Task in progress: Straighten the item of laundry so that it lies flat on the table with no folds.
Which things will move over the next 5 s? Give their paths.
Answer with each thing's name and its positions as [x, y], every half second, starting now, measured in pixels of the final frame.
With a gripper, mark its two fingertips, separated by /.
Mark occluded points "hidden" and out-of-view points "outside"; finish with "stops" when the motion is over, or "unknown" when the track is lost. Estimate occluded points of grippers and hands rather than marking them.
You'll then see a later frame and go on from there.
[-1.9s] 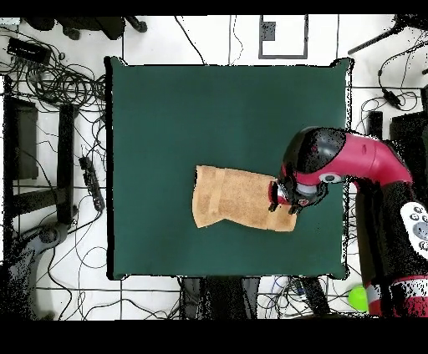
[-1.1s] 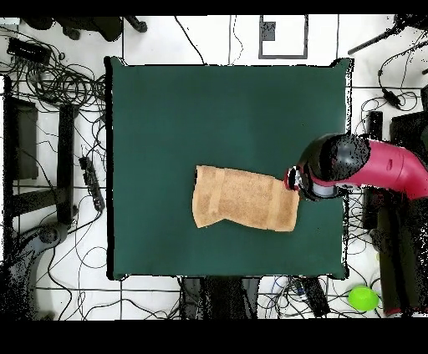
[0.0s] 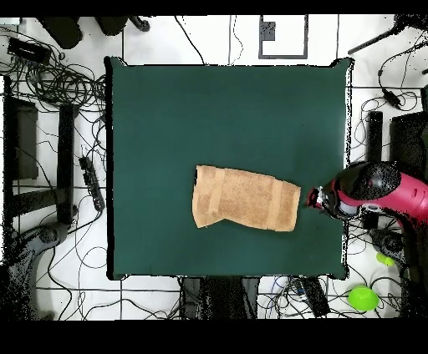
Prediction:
tan towel: [243, 198] [242, 198] [241, 197] [240, 196] [238, 195] [236, 193] [234, 192] [235, 192] [235, 192] stops
gripper: [307, 207]/[319, 212] [293, 203]/[303, 208] [282, 197]/[290, 204] [277, 195]/[284, 201] [271, 183]/[277, 191] [264, 173]/[269, 180] [257, 170]/[262, 177] [256, 165]/[261, 174] [259, 159]/[263, 167] [255, 160]/[257, 162] [252, 157]/[254, 159]

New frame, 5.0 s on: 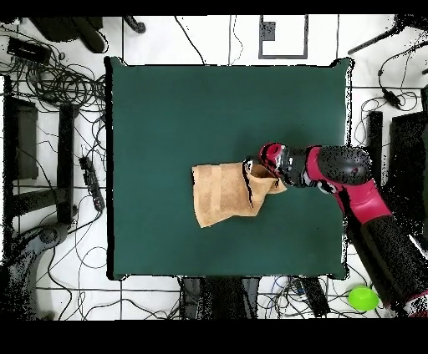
tan towel: [232, 190] [228, 187] [225, 178] [221, 170] [219, 166] [217, 165] [213, 166] [207, 167] [207, 165] [203, 166] [188, 177]
gripper: [252, 157]/[254, 159] [244, 152]/[246, 154] [249, 137]/[250, 140] [243, 128]/[245, 131] [233, 126]/[235, 129] [231, 132]/[234, 135] [201, 153]/[204, 156] [174, 163]/[177, 166] [177, 157]/[179, 161] [178, 165]/[180, 169] [160, 185]/[162, 189]

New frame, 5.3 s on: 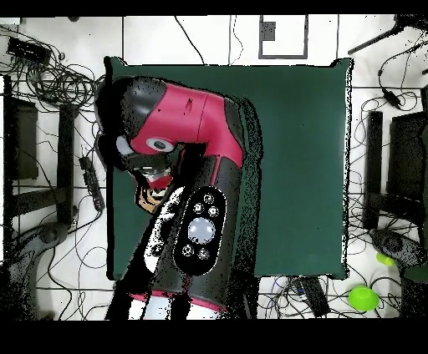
tan towel: [178, 184] [176, 186] [185, 185] [208, 177] [250, 165] [296, 150] [317, 134] [317, 119] [292, 118] [278, 119] [271, 120]
gripper: [155, 184]/[157, 188] [158, 178]/[160, 183] [185, 177]/[187, 182] [230, 164]/[233, 168] [274, 153]/[276, 158] [307, 144]/[311, 147] [328, 116]/[333, 117] [311, 109]/[316, 110] [271, 112]/[275, 112] [249, 121]/[253, 120] [237, 122]/[240, 122]

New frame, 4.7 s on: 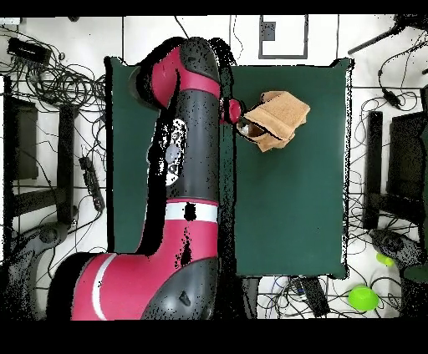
tan towel: [276, 120] [267, 120] [255, 124] [243, 126] [233, 128] [231, 127] [248, 131] [304, 149] [375, 181] [343, 187] [327, 184]
gripper: [246, 122]/[250, 122] [227, 122]/[231, 122] [200, 123]/[204, 124] [184, 126]/[187, 126] [171, 130]/[174, 130] [174, 126]/[178, 126] [250, 115]/[255, 115] [360, 131]/[366, 132] [382, 174]/[389, 175] [352, 173]/[358, 174] [316, 170]/[322, 171]

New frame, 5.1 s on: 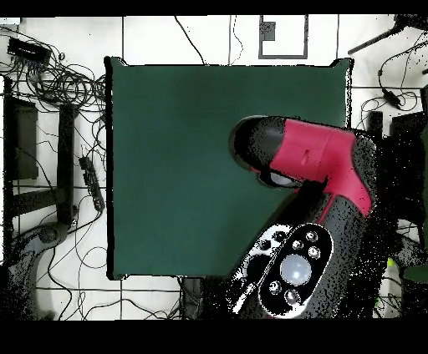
tan towel: [324, 182] [316, 179] [305, 176] [288, 176] [275, 174] [267, 172] stops
gripper: [311, 168]/[316, 169] [283, 162]/[287, 163] [260, 159]/[264, 160] [239, 159]/[243, 160] [218, 158]/[221, 159] [207, 149]/[212, 151] [199, 139]/[210, 142] [206, 134]/[217, 138] [258, 132]/[271, 139] [309, 141]/[323, 151] [303, 144]/[316, 156]

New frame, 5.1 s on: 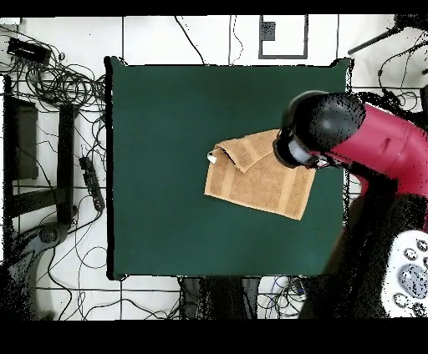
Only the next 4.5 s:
gripper: [300, 145]/[312, 157] [297, 144]/[306, 158] [302, 137]/[310, 152] [309, 129]/[309, 129] [309, 113]/[309, 113] [301, 110]/[301, 110] [284, 111]/[284, 111] [261, 111]/[261, 111] [251, 132]/[251, 132] [264, 150]/[264, 150]

